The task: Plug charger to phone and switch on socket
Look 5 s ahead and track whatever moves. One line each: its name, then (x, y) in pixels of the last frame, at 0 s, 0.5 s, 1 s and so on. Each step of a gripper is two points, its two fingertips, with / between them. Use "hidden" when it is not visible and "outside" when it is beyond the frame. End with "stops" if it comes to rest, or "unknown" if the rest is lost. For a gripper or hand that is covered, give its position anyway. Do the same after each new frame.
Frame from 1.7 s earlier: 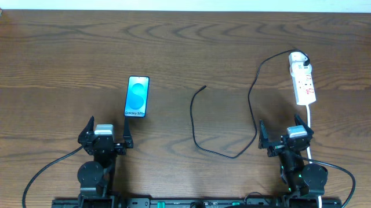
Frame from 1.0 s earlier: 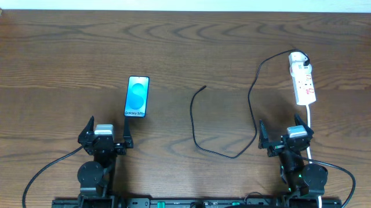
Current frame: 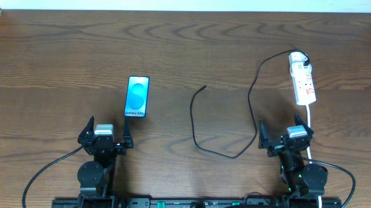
robot's left gripper: (95, 118)/(125, 119) (95, 118)/(125, 119) (95, 119)/(125, 119) (96, 119)/(126, 119) (92, 107)/(123, 107) (99, 95)/(129, 96) (101, 84)/(131, 86) (102, 82)/(132, 82) (108, 83)/(136, 82) (119, 89)/(145, 88) (124, 97)/(148, 95)

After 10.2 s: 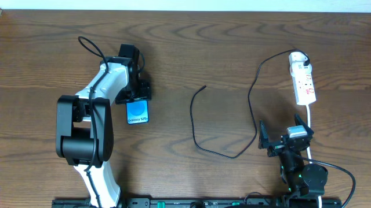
robot's left gripper: (127, 101)/(146, 99) (127, 102)/(147, 100) (126, 103)/(147, 101) (126, 104)/(147, 102) (126, 105)/(147, 102) (128, 106)/(148, 103) (128, 107)/(149, 103) (129, 107)/(150, 104) (131, 106)/(149, 103) stops

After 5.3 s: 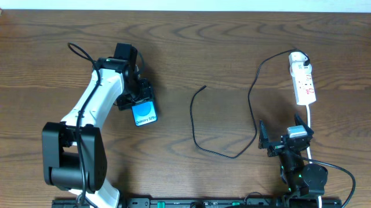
blue-screen smartphone: (141, 105) (150, 105) (158, 104) (159, 101) (161, 100) (163, 99) (164, 98) (166, 96) (165, 95) (163, 92) (165, 90)
robot's left gripper: (134, 105)/(152, 100) (144, 107)/(161, 97) (154, 107)/(167, 93) (156, 105)/(168, 89) (161, 104)/(171, 87) (162, 104)/(171, 86) (162, 103)/(171, 85) (162, 101)/(171, 83) (163, 99)/(172, 81) (158, 97)/(166, 78) (162, 97)/(168, 76)
robot's right gripper: (261, 122)/(293, 115) (261, 122)/(293, 115) (261, 122)/(293, 115) (261, 122)/(293, 115) (261, 122)/(293, 115) (261, 121)/(293, 116) (260, 121)/(290, 116) (256, 115)/(285, 109) (247, 102)/(272, 97) (242, 96)/(263, 92) (242, 95)/(262, 94)

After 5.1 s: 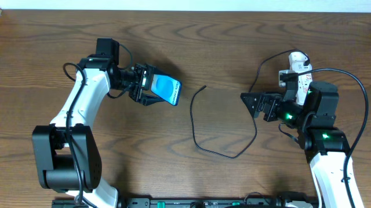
blue-screen smartphone: (166, 90) (170, 86) (172, 85) (172, 84) (171, 87) (169, 92) stops
robot's right gripper: (242, 95)/(262, 94) (243, 94)/(262, 94) (243, 94)/(262, 93) (243, 95)/(263, 94) (244, 94)/(262, 95) (226, 82)/(241, 83) (192, 86)/(204, 86) (181, 92)/(192, 94) (176, 93)/(184, 94) (174, 95)/(178, 95) (175, 95)/(175, 95)

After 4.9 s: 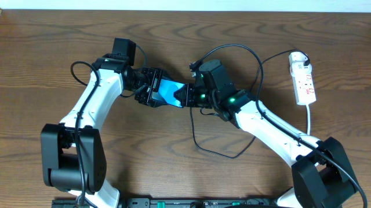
blue-screen smartphone: (168, 92) (171, 92) (189, 77) (197, 53) (193, 41) (187, 44) (186, 43) (185, 42) (179, 45) (162, 48) (146, 50)
robot's left gripper: (166, 101)/(172, 81) (167, 98)/(172, 82) (169, 93)/(174, 77) (179, 66)/(184, 52) (182, 54)/(185, 40) (181, 44)/(182, 32) (180, 41)/(181, 34) (180, 37)/(180, 36) (179, 37)/(179, 36) (152, 44)/(152, 43) (144, 45)/(144, 44)
robot's right gripper: (175, 95)/(175, 95) (178, 94)/(178, 94) (195, 78)/(195, 78) (202, 57)/(202, 57) (199, 45)/(199, 45) (192, 49)/(192, 49) (192, 49)/(192, 49) (192, 48)/(192, 48) (188, 46)/(188, 55) (194, 55)/(208, 70) (203, 70)/(210, 75)

